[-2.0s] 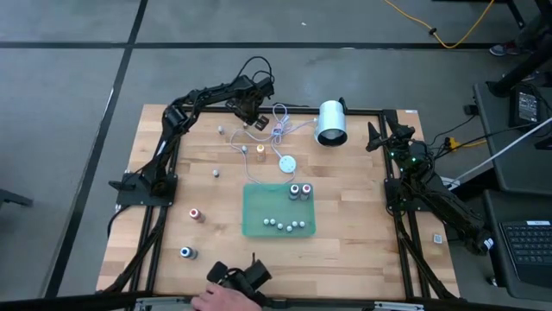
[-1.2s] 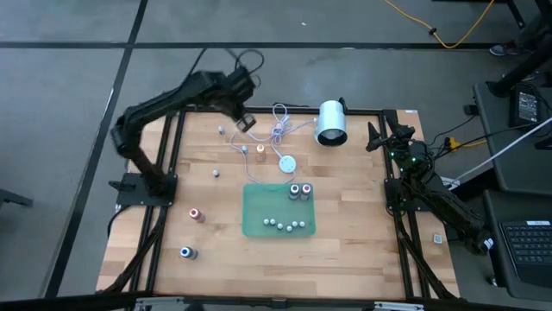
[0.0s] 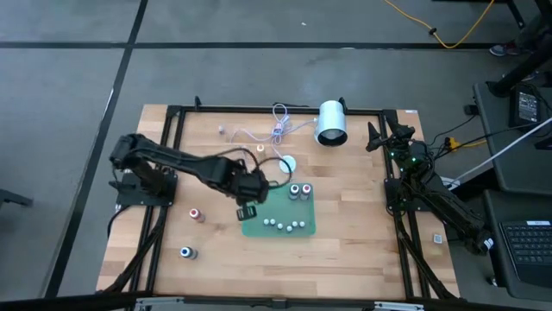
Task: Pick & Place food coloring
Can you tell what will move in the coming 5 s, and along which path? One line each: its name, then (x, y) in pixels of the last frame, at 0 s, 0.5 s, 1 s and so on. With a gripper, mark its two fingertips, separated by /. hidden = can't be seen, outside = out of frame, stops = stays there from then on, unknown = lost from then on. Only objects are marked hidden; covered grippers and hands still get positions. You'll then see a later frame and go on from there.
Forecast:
robot's left gripper: (250, 191)/(251, 193) (255, 213)/(256, 215) (258, 219)/(259, 222) (265, 224)/(266, 227) (265, 222)/(267, 227) (269, 212)/(273, 225) (265, 179)/(274, 196) (240, 142)/(252, 156) (222, 114)/(237, 123) (218, 112)/(234, 117) (211, 123)/(228, 125)

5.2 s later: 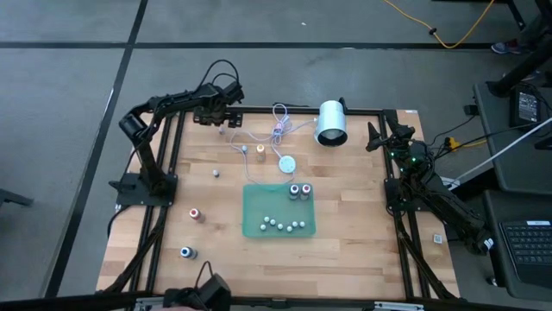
robot's left gripper: (211, 125)/(228, 126) (214, 128)/(230, 129) (216, 127)/(226, 128) (218, 131)/(225, 131) (220, 130)/(224, 130) (225, 127)/(228, 127) (226, 145)/(229, 147) (233, 177)/(235, 180) (257, 189)/(259, 192) (259, 209)/(261, 212) (262, 217)/(264, 221)

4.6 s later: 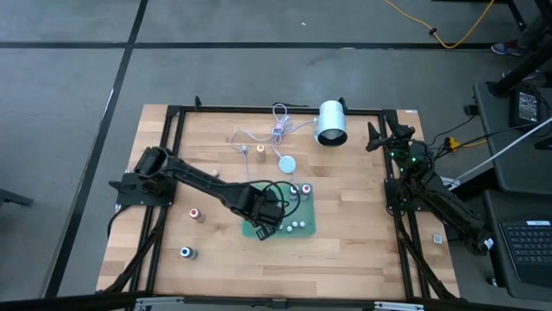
robot's left gripper: (259, 210)/(261, 214) (262, 218)/(264, 221) (264, 217)/(266, 220) (263, 216)/(266, 221) (265, 204)/(270, 213) (258, 174)/(267, 189) (242, 139)/(256, 149) (238, 128)/(252, 136) (241, 135)/(255, 141) (237, 141)/(251, 147) (239, 144)/(251, 153)

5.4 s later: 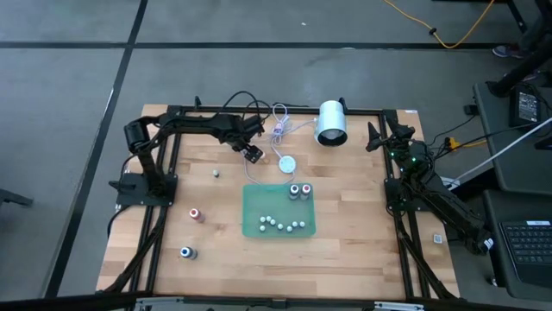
robot's left gripper: (240, 144)/(251, 153) (242, 141)/(253, 151) (241, 140)/(249, 152) (244, 145)/(249, 155) (245, 148)/(247, 152) (242, 149)/(243, 152) (226, 163)/(227, 165) (236, 193)/(237, 196) (253, 219)/(254, 222) (256, 222)/(257, 225) (258, 222)/(260, 226)

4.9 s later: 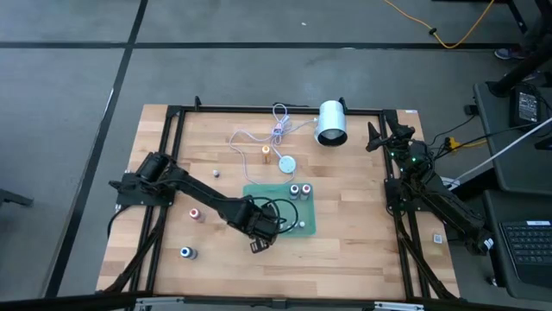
robot's left gripper: (259, 223)/(260, 226) (259, 217)/(262, 225) (251, 187)/(261, 201) (224, 172)/(237, 180) (208, 163)/(222, 168) (208, 167)/(222, 171) (210, 170)/(220, 173) (217, 172)/(220, 173) (223, 172)/(225, 174) (234, 195)/(235, 198) (255, 208)/(256, 212)

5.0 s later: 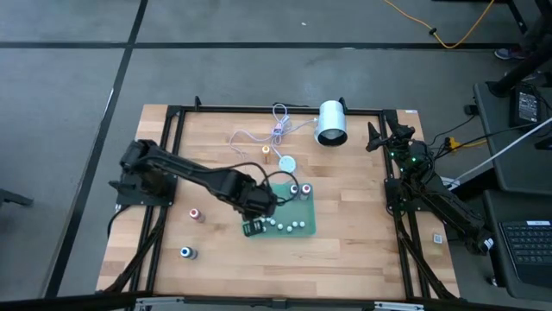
robot's left gripper: (255, 208)/(256, 212) (267, 220)/(268, 223) (281, 214)/(282, 218) (279, 216)/(280, 219) (279, 215)/(280, 220) (279, 205)/(282, 215) (277, 172)/(284, 191) (263, 135)/(275, 149) (263, 138)/(274, 152) (263, 144)/(273, 156) (266, 149)/(270, 154)

